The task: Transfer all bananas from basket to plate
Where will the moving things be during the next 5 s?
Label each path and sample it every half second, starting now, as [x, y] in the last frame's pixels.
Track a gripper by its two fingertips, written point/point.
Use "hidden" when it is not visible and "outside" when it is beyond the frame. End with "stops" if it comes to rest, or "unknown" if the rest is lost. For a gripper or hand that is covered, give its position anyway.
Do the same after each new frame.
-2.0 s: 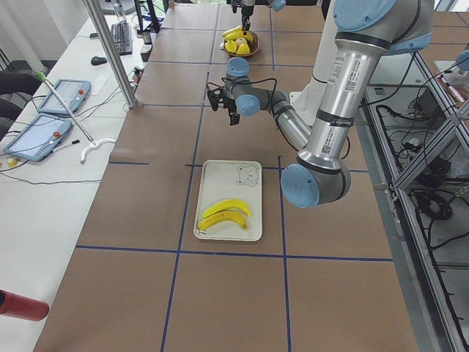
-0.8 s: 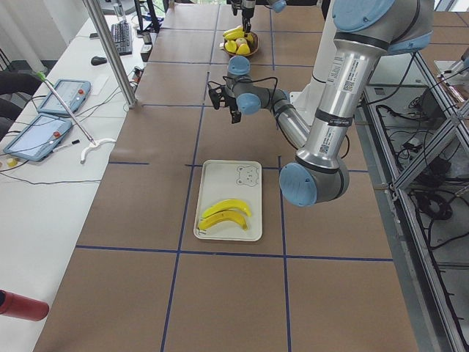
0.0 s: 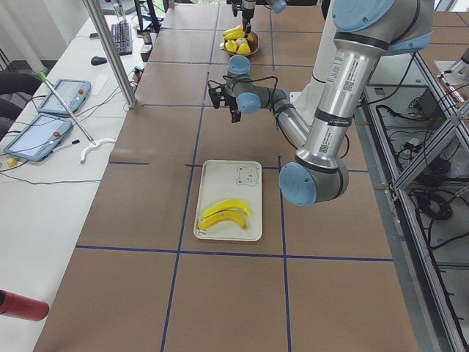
yellow banana: [240, 36] [240, 34] [240, 33] [237, 31] [233, 29] [234, 39] [242, 52] [250, 60] [251, 61] [251, 61] [249, 67]
robot's left gripper: [234, 122]/[227, 106] [234, 122]/[227, 106] [234, 122]/[227, 106] [235, 121]/[229, 106] [234, 105]/[228, 89] [236, 86]/[230, 68] [237, 77]/[231, 59] [240, 72]/[234, 53] [246, 72]/[241, 55] [247, 71]/[242, 55] [245, 68]/[243, 61]
robot's right gripper: [246, 37]/[245, 32] [246, 37]/[245, 33] [246, 34]/[245, 31] [244, 21]/[243, 19] [238, 25]/[237, 25] [242, 41]/[241, 41] [253, 52]/[252, 54] [260, 58]/[258, 60] stops

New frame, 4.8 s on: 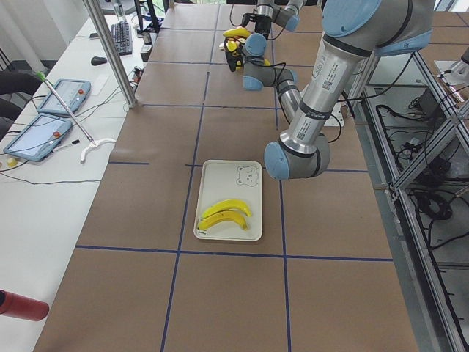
yellow banana: [251, 62] [246, 74] [241, 87] [236, 109] [232, 140] [228, 172] [228, 182] [228, 191] stops
robot's left gripper: [246, 68]/[243, 58] [245, 69]/[243, 63] [240, 79]/[238, 74] [227, 110]/[226, 104] [221, 150]/[219, 145] [221, 178]/[219, 173] [222, 186]/[219, 181] [222, 182]/[217, 170] [224, 155]/[220, 140] [229, 137]/[224, 121] [230, 134]/[225, 118]
robot's right gripper: [260, 58]/[258, 60] [261, 55]/[257, 59] [260, 53]/[256, 58] [257, 52]/[254, 57] [254, 52]/[251, 56] [254, 52]/[251, 56] [253, 52]/[251, 56] [250, 50]/[248, 52] [244, 41]/[243, 39] [242, 31]/[241, 25] [242, 25]/[242, 17]

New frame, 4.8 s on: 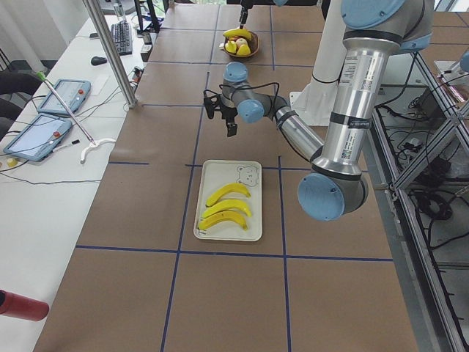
yellow banana: [237, 33] [237, 33] [237, 33] [237, 33] [237, 33] [237, 33] [237, 33] [237, 33] [236, 31] [233, 24] [231, 18]
robot's right gripper: [241, 27]/[241, 19] [244, 27]/[245, 17] [245, 32]/[246, 22] [245, 34]/[245, 25] [245, 33]/[245, 26] [244, 34]/[245, 27] [244, 35]/[244, 27] [244, 35]/[245, 28] [244, 35]/[245, 30] [244, 26]/[244, 22] [239, 15]/[239, 13]

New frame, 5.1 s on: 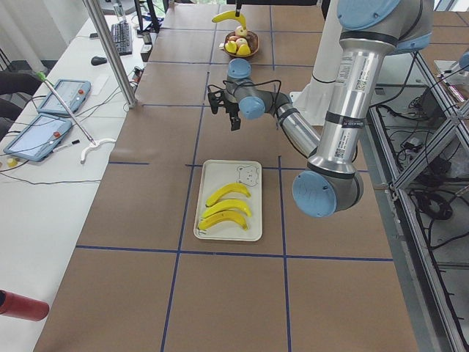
yellow banana: [230, 17] [232, 36] [236, 52] [245, 61] [253, 69] [253, 76] [250, 82] [247, 87] [244, 109] [242, 139] [239, 166]
robot's left gripper: [233, 130]/[229, 114] [235, 110]/[230, 93] [236, 92]/[230, 74] [240, 83]/[235, 65] [248, 79]/[242, 61] [250, 78]/[245, 61] [249, 73]/[247, 66] [243, 81]/[240, 74] [228, 123]/[227, 117] [231, 158]/[229, 152] [233, 171]/[230, 165]
robot's right gripper: [238, 16]/[238, 15] [237, 34]/[237, 35] [254, 59]/[253, 61] [264, 68]/[263, 69] [264, 68]/[263, 69] [264, 68]/[263, 69] [264, 65]/[262, 68] [262, 59]/[260, 64] [247, 50]/[247, 53] [231, 34]/[230, 31] [224, 21]/[222, 15]

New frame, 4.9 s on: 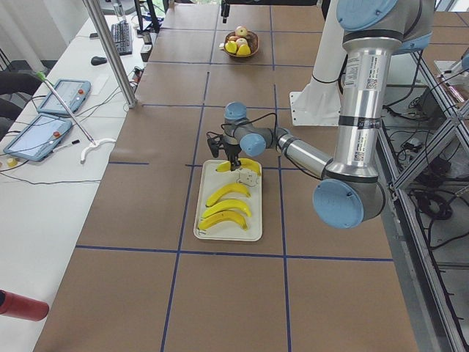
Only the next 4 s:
yellow banana: [240, 165] [238, 169] [236, 174] stops
robot's left gripper: [233, 170]/[231, 164] [231, 175]/[228, 169] [223, 176]/[217, 160] [201, 194]/[200, 175] [190, 228]/[195, 205] [204, 251]/[206, 224] [205, 253]/[207, 226] stops
robot's right gripper: [225, 23]/[223, 16] [222, 9]/[219, 3] [224, 6]/outside [228, 5]/outside [232, 3]/outside [238, 3]/outside [240, 2]/outside outside outside

